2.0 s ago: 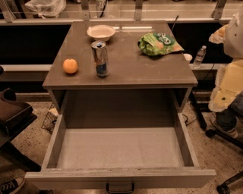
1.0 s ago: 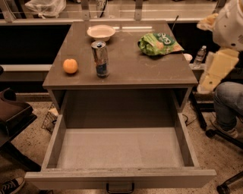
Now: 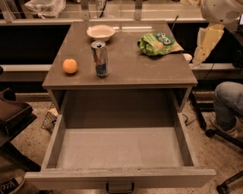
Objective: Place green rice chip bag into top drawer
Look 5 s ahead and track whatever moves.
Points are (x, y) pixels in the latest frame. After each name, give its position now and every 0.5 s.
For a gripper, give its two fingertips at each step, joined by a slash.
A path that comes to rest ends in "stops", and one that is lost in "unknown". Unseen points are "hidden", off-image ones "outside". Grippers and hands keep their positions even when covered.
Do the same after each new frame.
green rice chip bag: (159, 44) (159, 44) (159, 44) (159, 44) (159, 44) (159, 44) (159, 44) (159, 44) (159, 44) (155, 42) (154, 42)
robot gripper with yellow fingers: (195, 64)/(181, 0) (190, 62)/(177, 2) (185, 56)/(173, 1) (185, 48)/(181, 0) (184, 47)/(180, 0) (179, 48)/(174, 1) (174, 49)/(164, 1) (168, 53)/(155, 14) (165, 55)/(149, 29) (156, 47)/(151, 37) (153, 45)/(151, 41)

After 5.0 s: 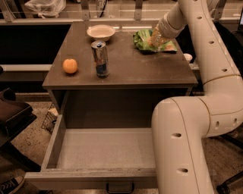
robot gripper with yellow fingers: (153, 45)/(151, 41) (153, 46)/(150, 41) (151, 46)/(148, 42) (156, 53)/(142, 32) (162, 58)/(139, 26) (162, 58)/(139, 26) (162, 58)/(140, 26) (160, 54)/(144, 31) (155, 40)/(151, 33) (159, 25)/(157, 20) (157, 28)/(154, 23)

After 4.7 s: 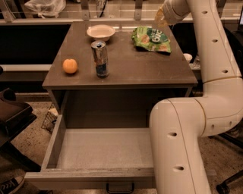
robot gripper with yellow fingers: (158, 27)/(155, 22) (156, 29)/(153, 24) (158, 35)/(151, 13) (160, 41)/(149, 2) (162, 39)/(152, 2) (166, 36)/(158, 2) (168, 35)/(162, 2) (168, 34)/(165, 2) (169, 38)/(168, 6) (169, 43)/(169, 10) (166, 45)/(168, 13)

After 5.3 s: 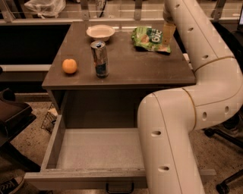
robot gripper with yellow fingers: (164, 47)/(168, 14) (156, 49)/(164, 17) (150, 52)/(161, 20) (146, 55)/(159, 24) (142, 55)/(156, 26) (137, 52)/(154, 25) (137, 51)/(153, 28) (139, 50)/(148, 36) (141, 49)/(145, 41) stops

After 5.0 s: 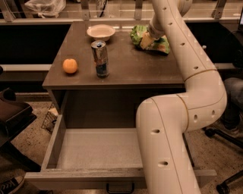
green rice chip bag: (150, 39) (157, 28) (169, 14) (178, 10) (178, 9) (181, 8) (191, 1) (189, 1) (196, 1) (208, 1) (220, 2)
robot gripper with yellow fingers: (142, 48)/(145, 41) (153, 34)/(156, 28) (165, 20)/(168, 14) (173, 16)/(175, 11) (173, 15)/(175, 10) (176, 14)/(179, 8) (186, 6)/(188, 1) (183, 4)/(186, 0) (192, 4)/(194, 0) (206, 4)/(208, 0) (220, 5)/(222, 0)

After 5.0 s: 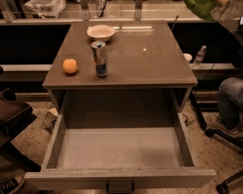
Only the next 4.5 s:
green rice chip bag: (220, 2) (226, 5) (231, 8) (237, 30) (232, 53) (225, 75) (215, 95) (187, 112) (168, 120) (153, 123)
robot gripper with yellow fingers: (220, 5)/(222, 0) (225, 8)/(226, 2) (229, 12)/(230, 5) outside outside (221, 81)/(223, 72) (207, 99)/(210, 91) (181, 115)/(184, 109) (164, 124)/(166, 118) (150, 126)/(152, 120)

